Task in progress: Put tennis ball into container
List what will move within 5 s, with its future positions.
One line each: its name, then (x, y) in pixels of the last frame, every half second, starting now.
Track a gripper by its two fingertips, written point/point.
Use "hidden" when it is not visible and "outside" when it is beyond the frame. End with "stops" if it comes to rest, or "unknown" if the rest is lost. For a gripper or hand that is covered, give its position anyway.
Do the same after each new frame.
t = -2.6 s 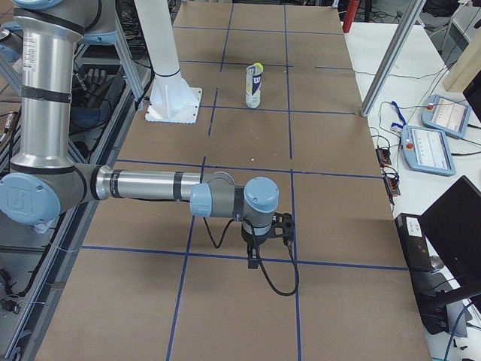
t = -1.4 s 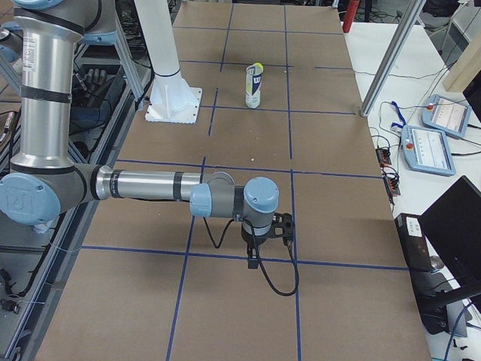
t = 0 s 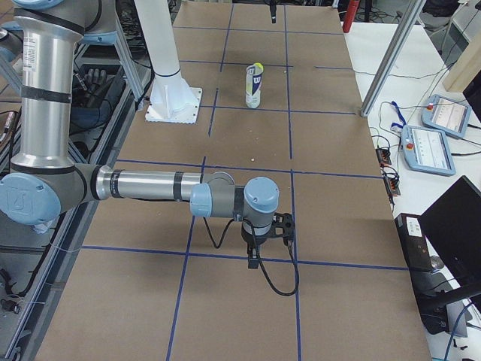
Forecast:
yellow tennis ball: (258, 68) (258, 68) (258, 68) (258, 68) (258, 68) (258, 68) (258, 68) (257, 61) (257, 53) stops
robot's left gripper: (273, 22)/(273, 28) (267, 49)/(269, 56) (264, 60)/(265, 67) (261, 63)/(262, 72) (259, 66)/(261, 75) (258, 68)/(259, 77) (257, 69)/(258, 78) (257, 72)/(258, 78) (256, 61)/(258, 67) (257, 43)/(259, 49) (255, 43)/(259, 48)

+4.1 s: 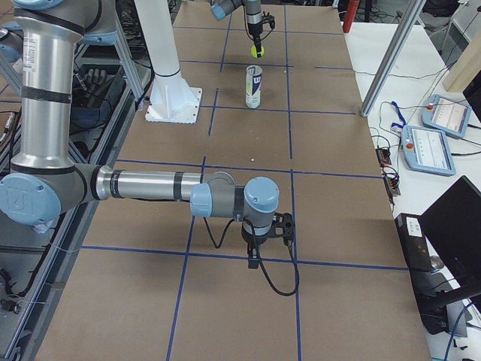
yellow tennis ball: (257, 51) (257, 50) (256, 49) (256, 50) (253, 57) (252, 62) (252, 62) (253, 66) (254, 71) (254, 74) (254, 74)
robot's left gripper: (257, 55)/(258, 61) (256, 43)/(259, 48) (255, 44)/(259, 50) (253, 57)/(258, 64) (250, 65)/(255, 72) (250, 65)/(255, 72) (251, 65)/(255, 72) (251, 64)/(256, 72) (251, 61)/(257, 71) (260, 46)/(263, 55) (279, 23)/(279, 32)

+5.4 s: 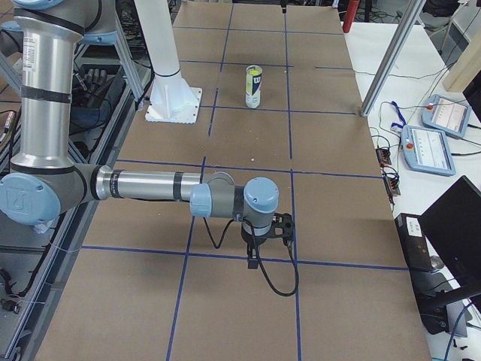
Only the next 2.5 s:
robot's left gripper: (285, 2)/(283, 11) outside outside outside stops

